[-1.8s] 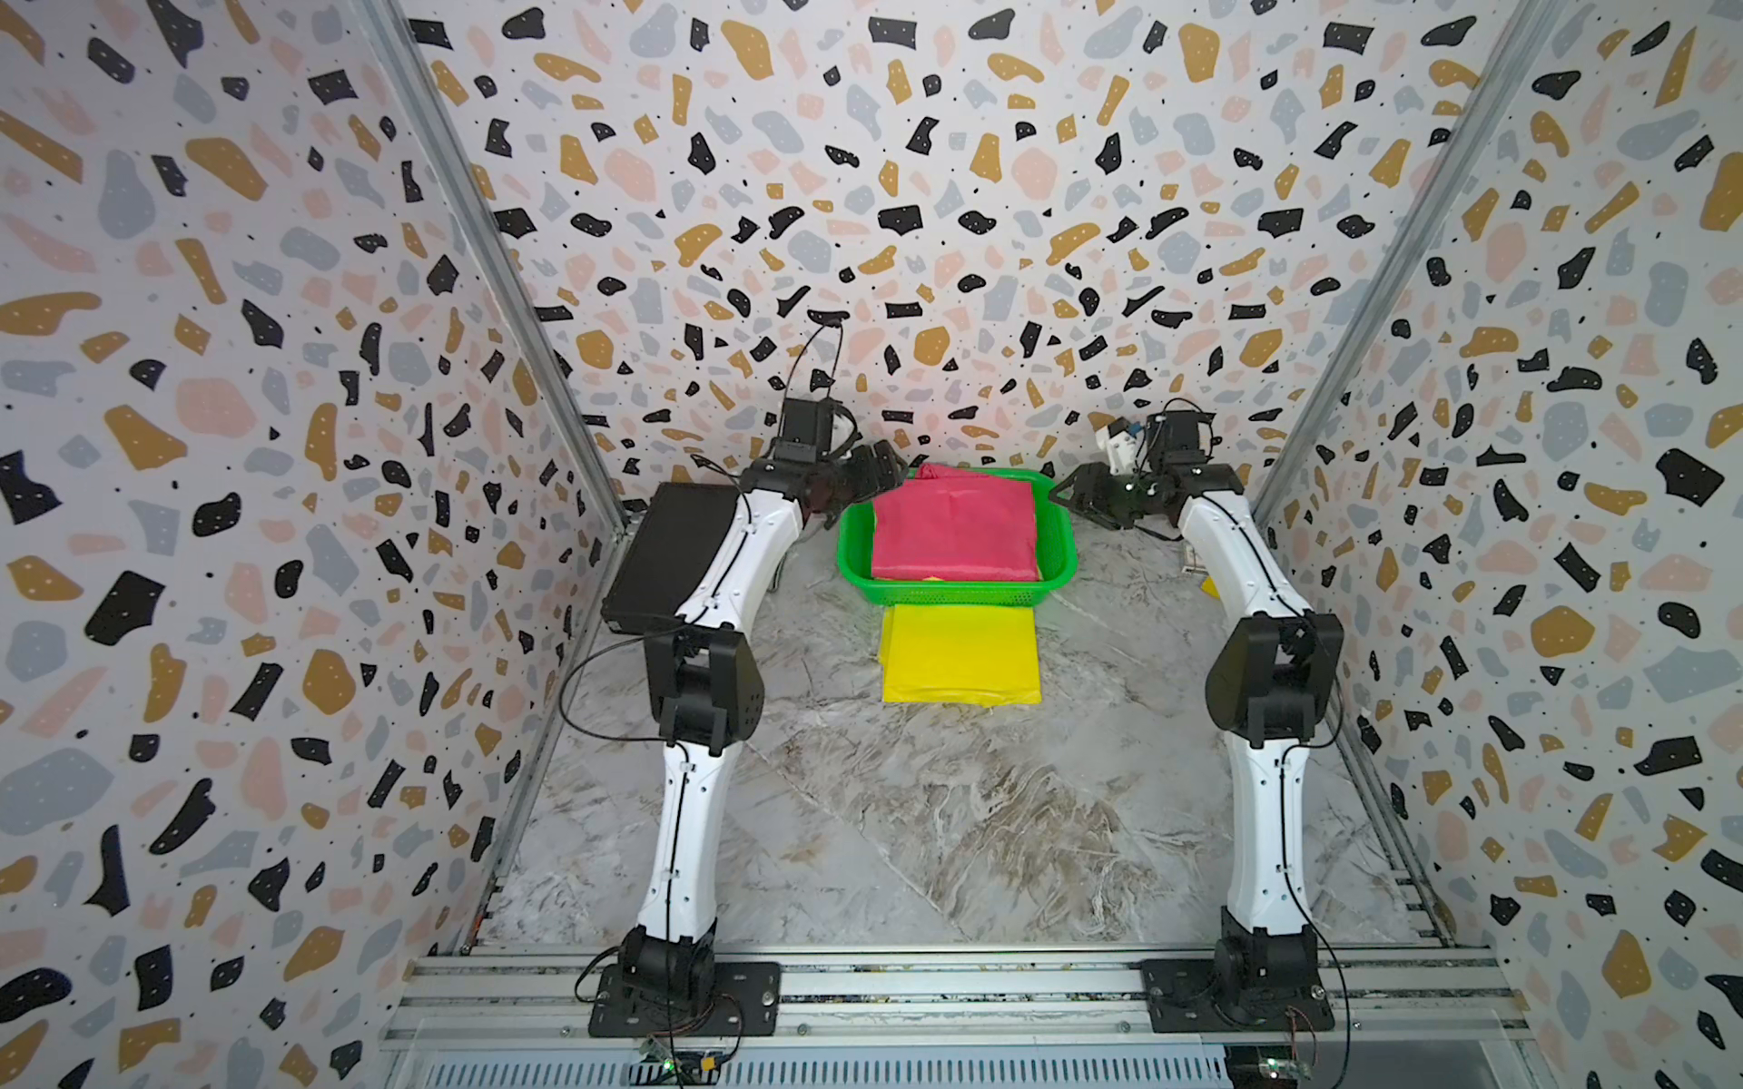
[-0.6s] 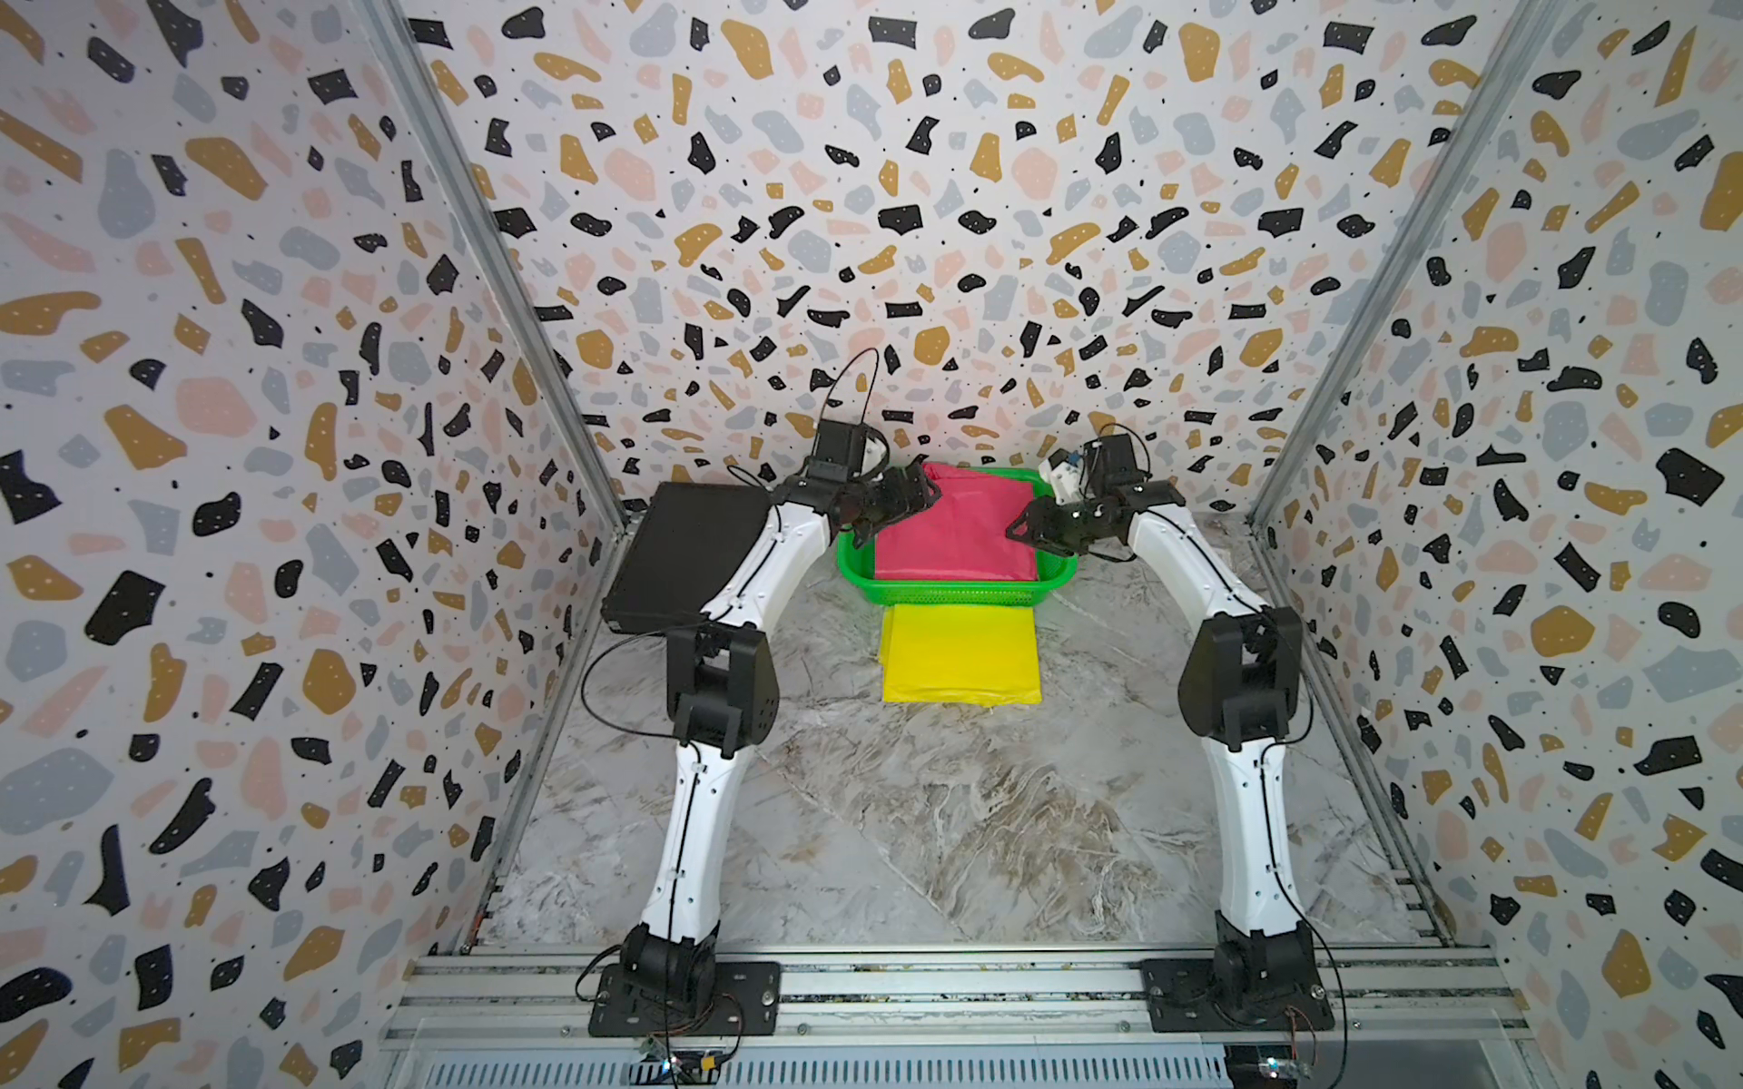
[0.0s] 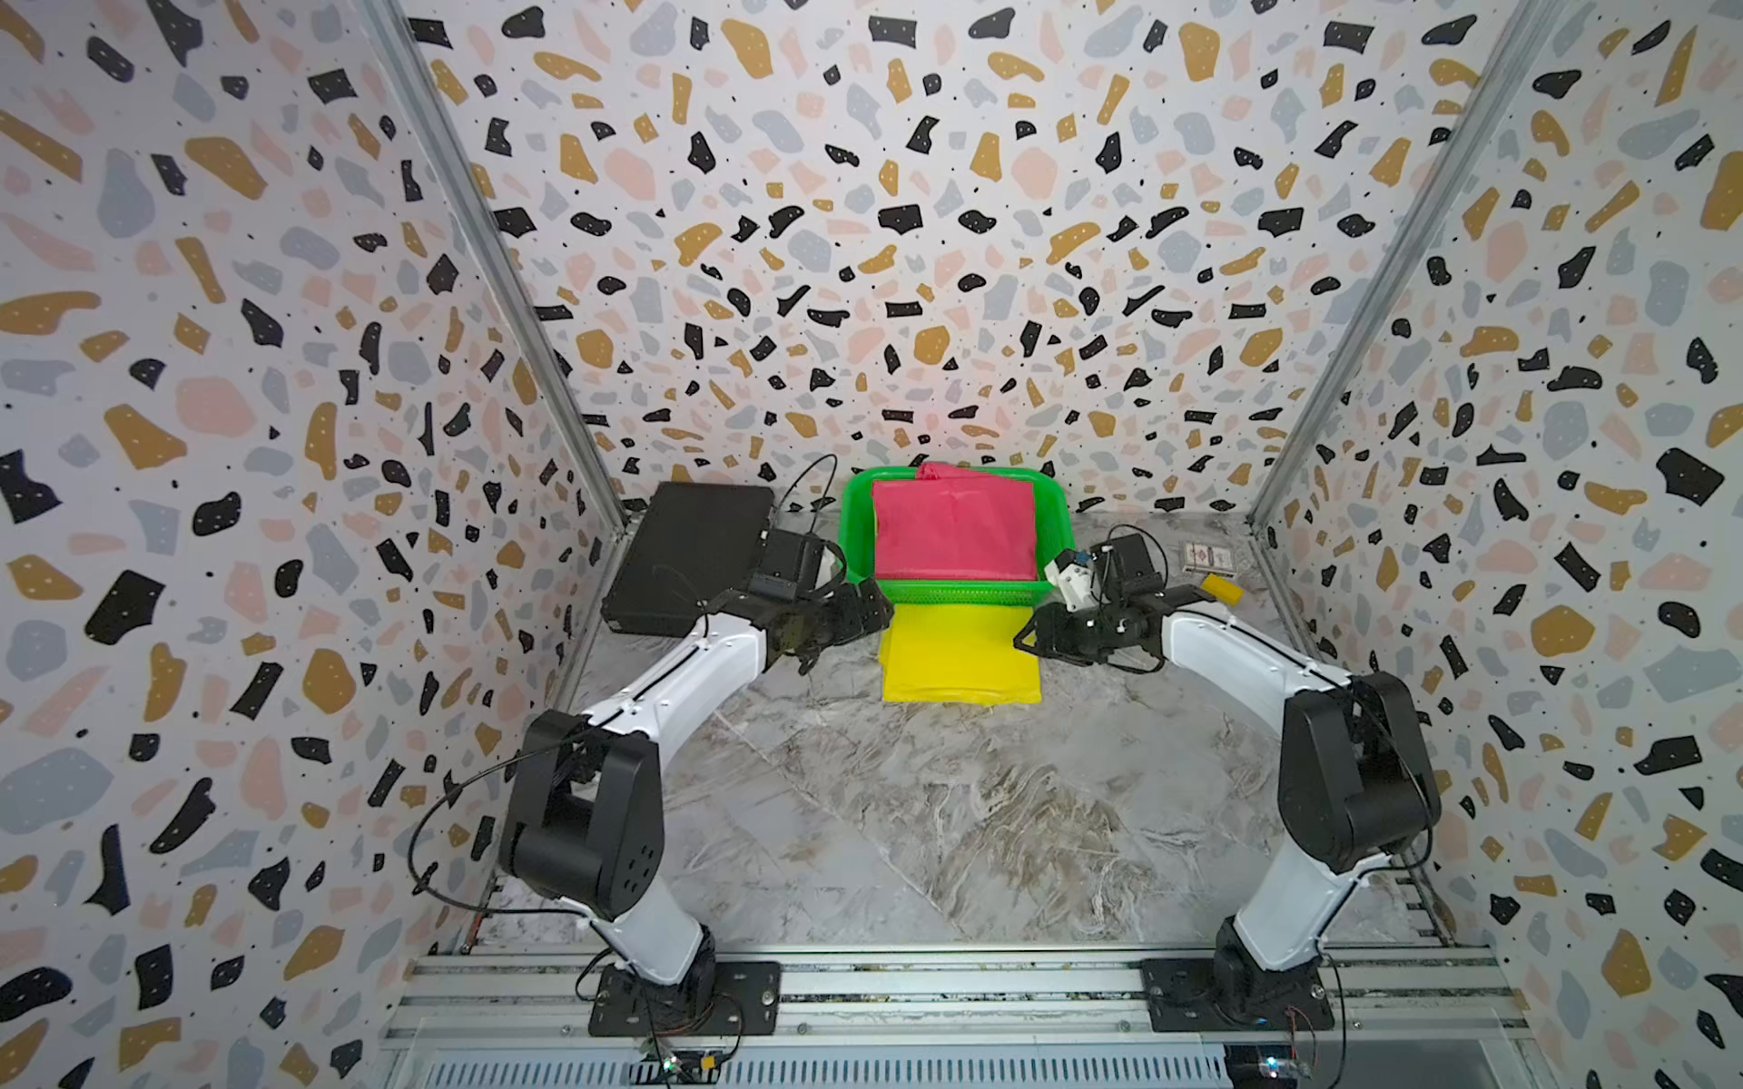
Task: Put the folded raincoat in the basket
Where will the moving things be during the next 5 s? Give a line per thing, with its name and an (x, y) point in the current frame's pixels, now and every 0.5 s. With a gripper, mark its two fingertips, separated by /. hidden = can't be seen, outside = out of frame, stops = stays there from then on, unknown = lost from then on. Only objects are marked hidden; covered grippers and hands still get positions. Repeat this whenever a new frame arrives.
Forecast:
yellow folded raincoat: (961, 653) (961, 653) (979, 682) (1001, 711) (1005, 716) (1005, 716) (1005, 716) (1005, 721) (1008, 693) (997, 605) (978, 547)
robot's left gripper: (839, 633)/(892, 610) (806, 707)/(862, 682) (796, 712)/(854, 689) (834, 741)/(892, 725) (892, 724)/(944, 715) (908, 715)/(956, 706) (921, 710)/(961, 704) (938, 717)/(940, 717) (939, 696)/(941, 696) (955, 588)/(957, 588) (919, 516)/(920, 516)
robot's right gripper: (1012, 640)/(1031, 645) (962, 647)/(986, 649) (981, 703)/(1006, 702) (1042, 736)/(1079, 735) (1086, 737)/(1123, 750) (1074, 735)/(1106, 747) (1063, 721)/(1089, 731) (1066, 729)/(1067, 730) (1072, 710)/(1073, 711) (1058, 594)/(1059, 595) (1030, 534)/(1031, 535)

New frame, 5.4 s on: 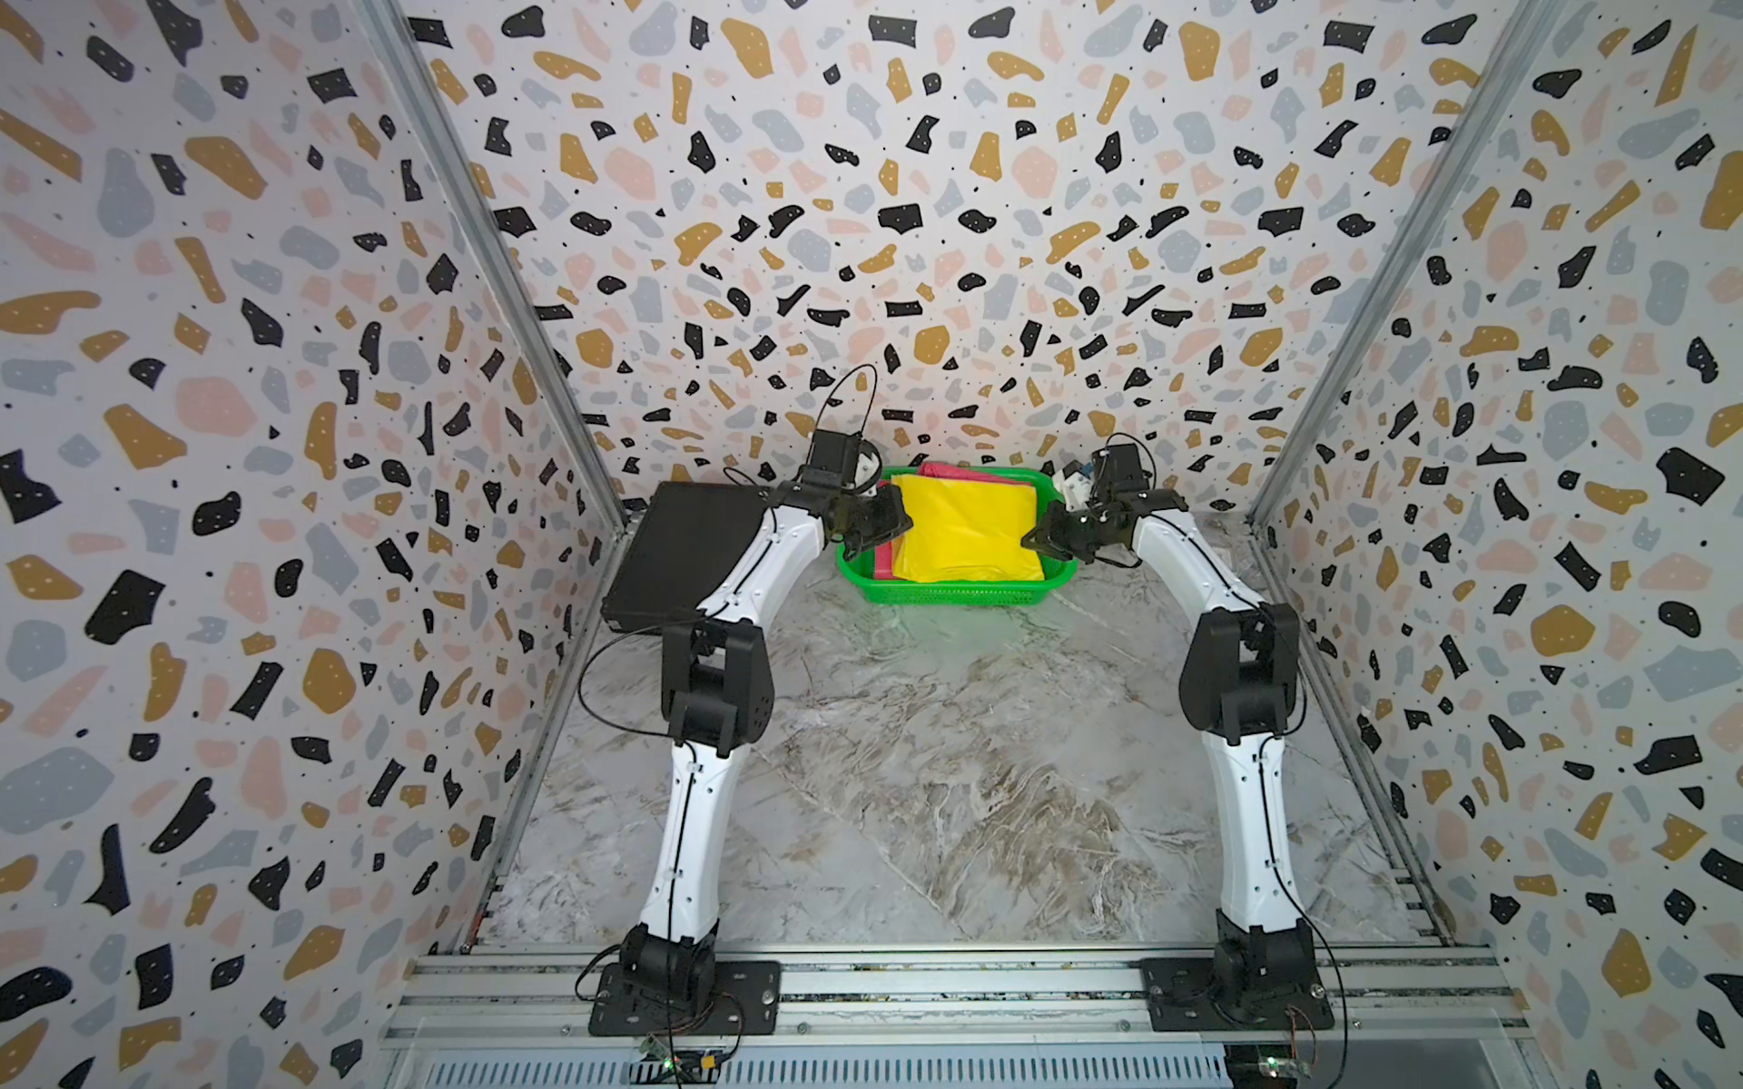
robot's left gripper: (912, 524)/(914, 523) (897, 522)/(899, 522) (859, 525)/(901, 506) (876, 475)/(913, 453) (898, 531)/(932, 507) (895, 533)/(931, 512) (815, 504)/(875, 488) (705, 645)/(777, 628) (668, 705)/(742, 690) (687, 681)/(760, 677) (683, 680)/(753, 674)
robot's right gripper: (1020, 537)/(1020, 538) (1011, 529)/(1023, 538) (1025, 524)/(1045, 533) (1024, 490)/(1031, 493) (990, 546)/(1000, 550) (992, 546)/(1006, 550) (1040, 543)/(1096, 544) (1139, 655)/(1212, 655) (1163, 664)/(1236, 673) stops

